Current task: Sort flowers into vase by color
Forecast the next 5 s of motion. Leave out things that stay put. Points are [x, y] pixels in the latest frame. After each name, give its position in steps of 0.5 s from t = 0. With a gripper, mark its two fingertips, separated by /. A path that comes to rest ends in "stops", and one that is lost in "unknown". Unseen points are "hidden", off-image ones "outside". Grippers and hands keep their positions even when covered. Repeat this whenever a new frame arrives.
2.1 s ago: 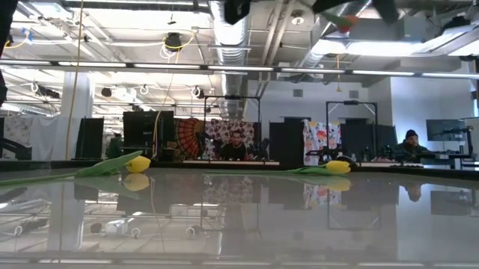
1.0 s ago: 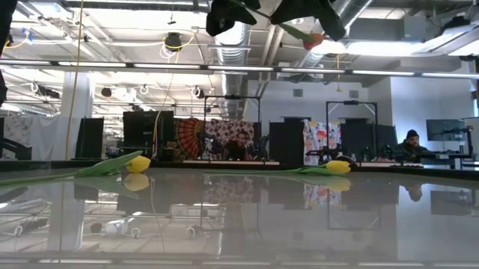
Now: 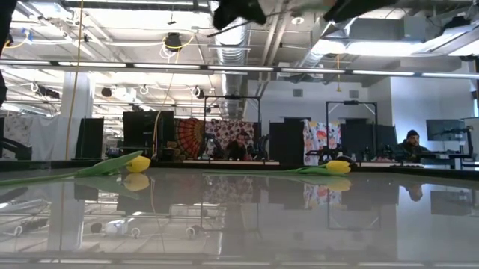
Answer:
orange tulip: [268, 16] [248, 10] [242, 9] [238, 10] [226, 9] [224, 8] hidden hidden [445, 18] hidden hidden
robot's left gripper: [264, 22]/[264, 22] outside outside outside outside outside outside outside [179, 7]/[180, 1] [168, 12]/[168, 4] [169, 5]/outside
robot's right gripper: [326, 26]/[318, 24] outside outside outside outside outside outside outside outside outside outside

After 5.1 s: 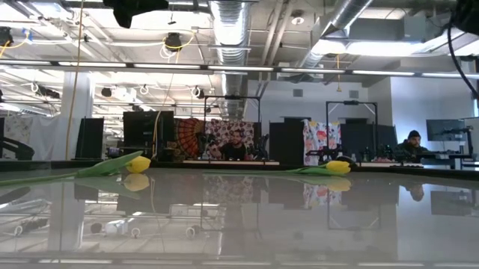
robot's left gripper: [169, 5]/outside [169, 6]/outside [169, 5]/outside outside outside outside outside outside outside [181, 16]/[179, 8] [175, 31]/[173, 23]
robot's right gripper: outside outside outside outside outside outside outside outside outside outside/[365, 4] [284, 92]/[283, 101]

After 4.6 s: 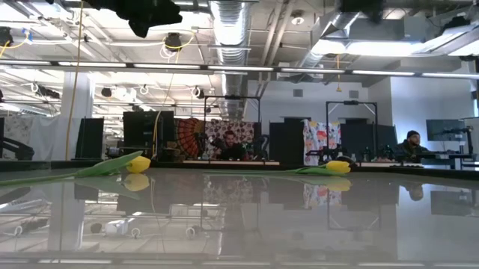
yellow tulip: [308, 170] [308, 170] [308, 170] [327, 157] [362, 87] [414, 17] hidden hidden hidden [335, 41] [275, 86]
robot's left gripper: [182, 19]/[181, 11] [171, 36]/[168, 29] [170, 35]/[167, 28] [168, 38]/[166, 31] [167, 40]/[165, 33] [167, 40]/[165, 33] [167, 43]/[167, 35] [181, 9]/outside outside [208, 8]/outside [212, 59]/[213, 44]
robot's right gripper: [343, 5]/[343, 13] [284, 116]/[285, 124] [282, 174]/[282, 174] [311, 173]/[311, 173] [320, 84]/[320, 84] outside outside outside outside [307, 10]/[307, 10] [274, 94]/[273, 94]

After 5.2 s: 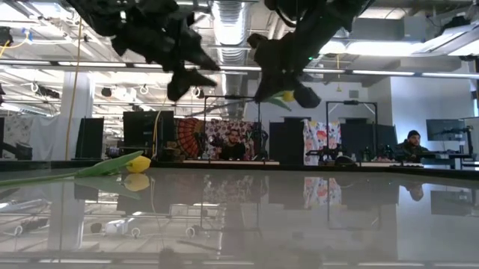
yellow tulip: [258, 100] [254, 101] [249, 102] [250, 95] [252, 71] [255, 37] [256, 31] [249, 37] [246, 42] [268, 30] hidden
robot's left gripper: [217, 83]/[220, 70] [220, 114]/[222, 101] [216, 112]/[216, 109] [215, 116]/[215, 116] [241, 85]/[241, 85] [252, 56]/[252, 56] [253, 56]/[253, 56] [251, 48]/[251, 48] [251, 50]/[251, 50] [248, 46]/[247, 38] [242, 55]/[243, 46]
robot's right gripper: [258, 101]/[258, 100] [249, 99]/[249, 98] [245, 101]/[244, 100] [242, 93]/[237, 83] [283, 77]/[276, 79] [261, 27]/[258, 30] [249, 36]/[247, 40] [251, 33]/[250, 37] [246, 12]/[245, 17] [254, 31]/[254, 32] outside

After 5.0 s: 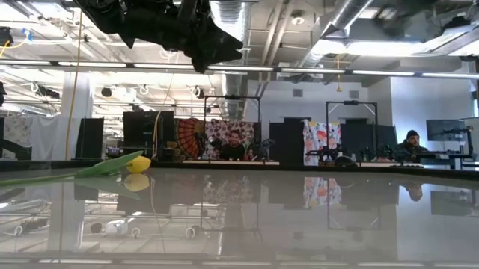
robot's left gripper: [242, 55]/[243, 46] [244, 47]/[246, 36] [245, 47]/[246, 35] [243, 49]/[246, 38] [243, 44]/[247, 33] [244, 42]/[247, 32] [244, 41]/[247, 30] [245, 41]/[247, 29] [245, 39]/[247, 28] [245, 39]/[247, 27] [245, 37]/[247, 24]

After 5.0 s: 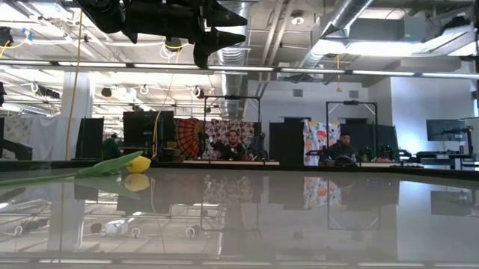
yellow tulip: [99, 169] [99, 169] [99, 169] [119, 164] [144, 158] [172, 145] [209, 103] [245, 61] [268, 36] stops
robot's left gripper: [245, 37]/[247, 24] [239, 63]/[241, 49] [157, 135]/[164, 129] [96, 160]/[104, 158] [87, 181]/[90, 182] [179, 147]/[179, 147] [269, 48]/[269, 48] [273, 35]/[273, 35] [274, 26]/[274, 26] [276, 21]/[276, 21] [278, 17]/[278, 17]
robot's right gripper: outside [389, 87]/[391, 92] [303, 81]/[304, 87] [276, 106]/[277, 112] [277, 107]/[277, 114] [286, 97]/[286, 104] [277, 64]/[275, 71] [271, 49]/[268, 55] [269, 45]/[267, 51] [269, 40]/[266, 48] [268, 33]/[265, 41]

